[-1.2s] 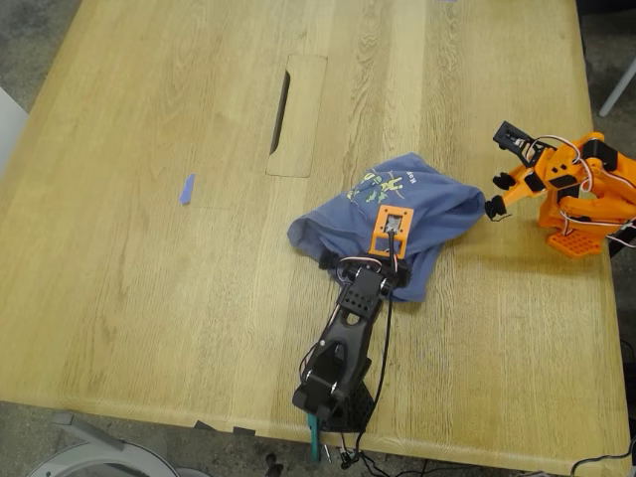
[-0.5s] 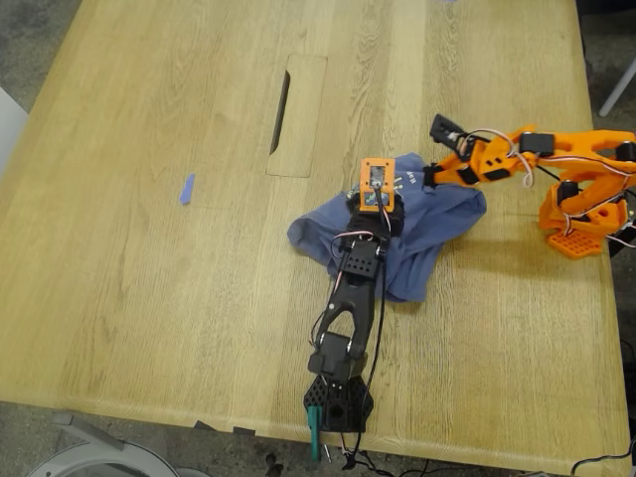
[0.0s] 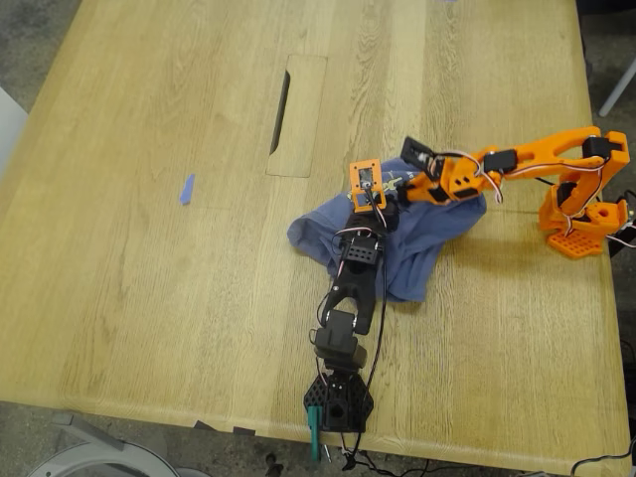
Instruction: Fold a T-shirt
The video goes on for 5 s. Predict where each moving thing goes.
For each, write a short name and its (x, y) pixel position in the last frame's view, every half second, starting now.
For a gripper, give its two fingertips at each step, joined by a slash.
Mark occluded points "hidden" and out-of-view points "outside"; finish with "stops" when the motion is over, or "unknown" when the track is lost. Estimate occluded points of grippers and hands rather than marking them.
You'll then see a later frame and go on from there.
left gripper: (380, 210)/(385, 211) (354, 225)/(359, 225) (325, 236)/(330, 235) (284, 243)/(289, 241) (349, 214)/(354, 213) (378, 217)/(383, 217) (354, 224)/(359, 223) (312, 235)/(317, 232) (279, 287)/(283, 283) (280, 319)/(282, 314) (280, 350)/(281, 345)
right gripper: (399, 191)/(399, 199) (419, 205)/(421, 213) (455, 206)/(457, 214) (463, 172)/(464, 180) (406, 165)/(408, 173) (406, 203)/(408, 211) (438, 211)/(440, 219) (461, 207)/(463, 215) (487, 177)/(489, 184) outside outside

